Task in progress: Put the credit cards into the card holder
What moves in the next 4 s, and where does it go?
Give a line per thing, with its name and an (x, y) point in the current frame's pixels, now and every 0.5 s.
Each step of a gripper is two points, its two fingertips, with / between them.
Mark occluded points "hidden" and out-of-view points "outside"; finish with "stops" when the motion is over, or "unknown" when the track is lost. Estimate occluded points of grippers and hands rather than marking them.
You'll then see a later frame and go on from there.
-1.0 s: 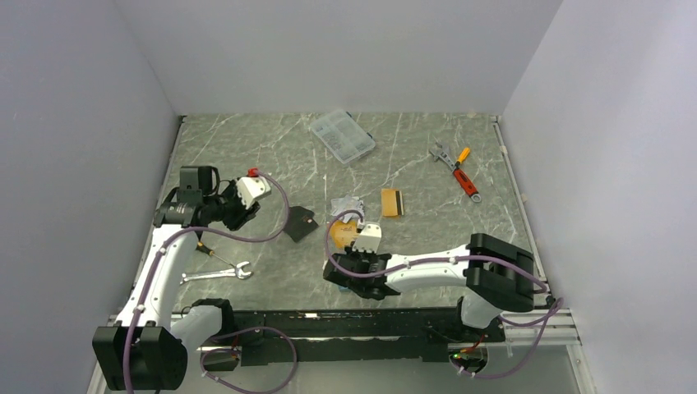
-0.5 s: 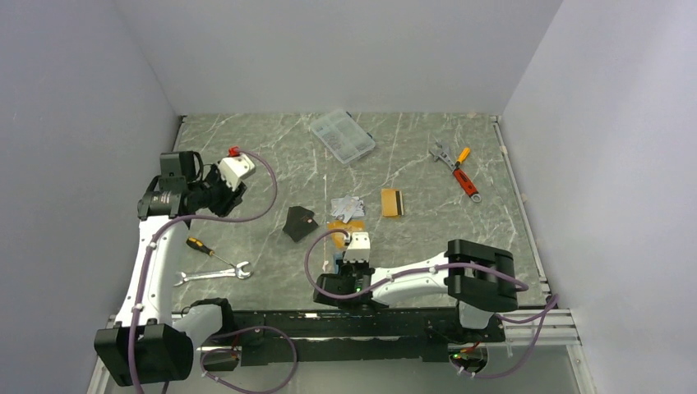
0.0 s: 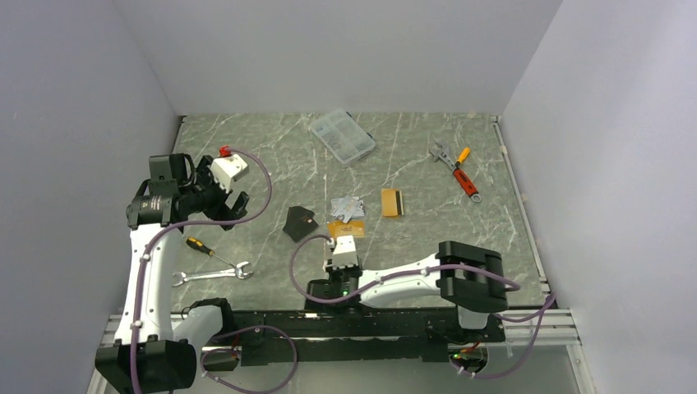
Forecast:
robot's left gripper: (223, 187)/(246, 211) (228, 190)/(251, 213) (240, 184)/(263, 199) (247, 188)/(269, 200) (239, 193)/(264, 205) (232, 168)/(256, 176) (238, 191)/(264, 203) (228, 188)/(257, 197) (227, 189)/(256, 197)
robot's right gripper: (343, 276)/(352, 274) (329, 254)/(363, 246) (428, 189)/(461, 198) (474, 200)/(502, 217) (468, 194)/(495, 210) (454, 195)/(483, 205) (453, 193)/(482, 203) stops

